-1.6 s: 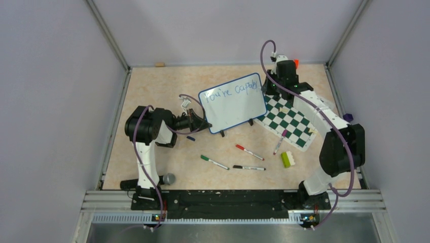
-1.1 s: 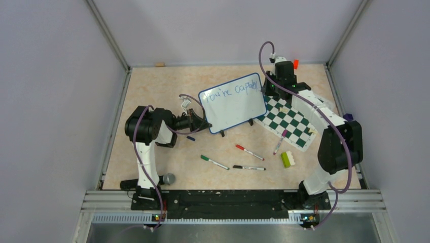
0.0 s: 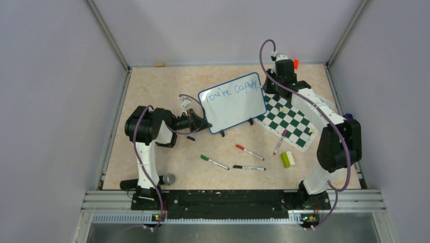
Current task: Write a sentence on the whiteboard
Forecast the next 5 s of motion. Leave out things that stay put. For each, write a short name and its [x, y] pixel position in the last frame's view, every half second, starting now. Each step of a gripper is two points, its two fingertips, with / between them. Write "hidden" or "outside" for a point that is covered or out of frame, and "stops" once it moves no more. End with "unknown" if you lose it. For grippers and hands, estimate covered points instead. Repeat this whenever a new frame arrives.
blue marker: [265, 87] [265, 87] [265, 87] [264, 88] [265, 89] [270, 87] [278, 86] [280, 90] [277, 90] [273, 94] [258, 99]
robot's right gripper: [264, 88]/[265, 88] [263, 86]/[264, 86] [262, 88]/[263, 88] [262, 89]/[263, 89] [264, 91]/[265, 91] [269, 89]/[271, 89] [276, 89]/[277, 90] [277, 86]/[278, 87] [277, 87]/[278, 87] [271, 92]/[273, 93] [250, 100]/[251, 100]

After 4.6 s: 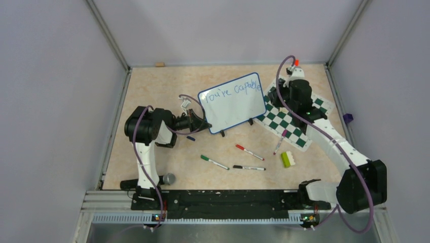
blue marker: [271, 95] [254, 100] [232, 110] [222, 113] [219, 113] [216, 112] [214, 111] [214, 111] [218, 113] stops
robot's right gripper: [269, 94]/[270, 94] [250, 100]/[251, 100] [228, 111]/[229, 111] [222, 116]/[223, 116] [220, 115]/[221, 115] [217, 113]/[218, 113] [218, 116]/[219, 115] [219, 118]/[220, 118] [219, 120]/[220, 119] [221, 114]/[222, 114] [221, 113]/[222, 113]

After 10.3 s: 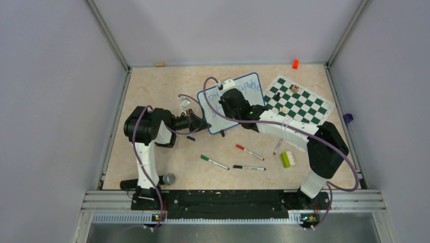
blue marker: [222, 105] [222, 107] [222, 106] [223, 104] [224, 103] [227, 102] [233, 100] [230, 102] stops
robot's right gripper: [227, 109]/[228, 108] [228, 113]/[229, 112] [227, 111]/[229, 111] [227, 110]/[228, 109] [228, 109]/[229, 109] [230, 106]/[231, 106] [233, 103]/[234, 102] [232, 107]/[233, 107] [233, 107]/[234, 107] [231, 109]/[233, 108] [236, 109]/[237, 109]

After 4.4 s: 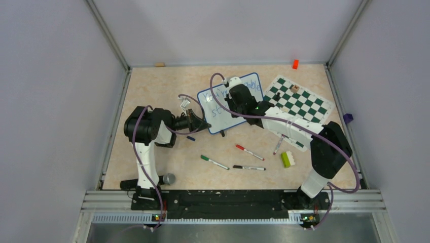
blue marker: [229, 103] [230, 104] [229, 102] [228, 100] [231, 99] [232, 99] [233, 101] [234, 101] [234, 101] [235, 100] [238, 99]
robot's right gripper: [232, 108]/[233, 108] [235, 110]/[236, 109] [234, 106]/[235, 106] [231, 107]/[233, 107] [235, 103]/[237, 103] [236, 103]/[237, 103] [237, 108]/[238, 107] [237, 107]/[238, 107] [237, 104]/[239, 103] [239, 106]/[240, 106] [241, 104]/[242, 104]

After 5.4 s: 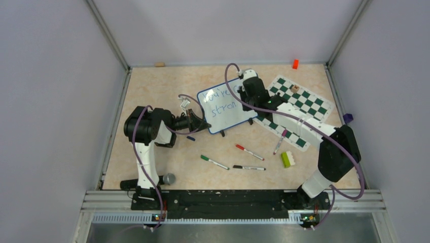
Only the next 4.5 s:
robot's right gripper: [243, 102]/[245, 102] [242, 102]/[243, 101] [240, 104]/[241, 104] [243, 105]/[244, 105] [242, 102]/[244, 102] [244, 107]/[245, 107] [243, 113]/[244, 113] [241, 107]/[242, 107] [240, 101]/[241, 100] [240, 102]/[241, 102]

